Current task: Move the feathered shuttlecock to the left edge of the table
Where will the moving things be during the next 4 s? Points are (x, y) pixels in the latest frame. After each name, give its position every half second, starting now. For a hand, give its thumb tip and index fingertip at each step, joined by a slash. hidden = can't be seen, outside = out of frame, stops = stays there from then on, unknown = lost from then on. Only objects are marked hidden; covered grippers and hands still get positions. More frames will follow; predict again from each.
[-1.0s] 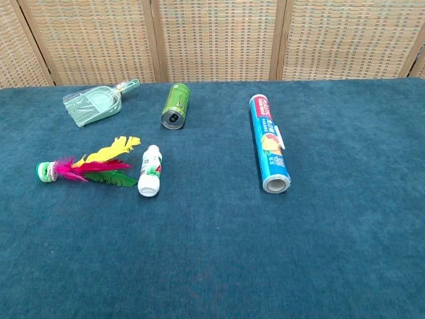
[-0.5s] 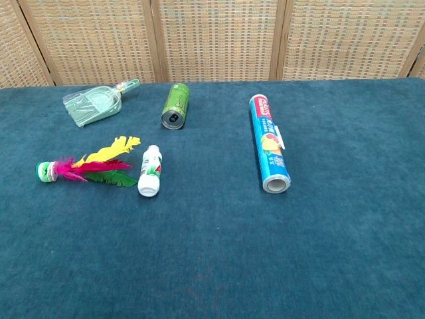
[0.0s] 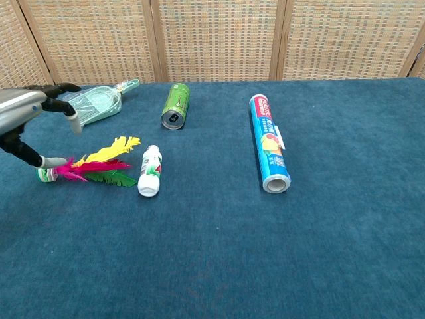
colorful feathered shuttlecock: (93, 165) (93, 165) (93, 165) (94, 165) (93, 164) (66, 154) (35, 138) (14, 130) (12, 132)
five-fingered robot hand: (65, 161)/(78, 131) (94, 173)/(102, 158) (105, 171)/(112, 158) (112, 165)/(114, 161) (108, 163)/(110, 159) (58, 129)/(60, 124) (1, 109)/(5, 104) outside outside

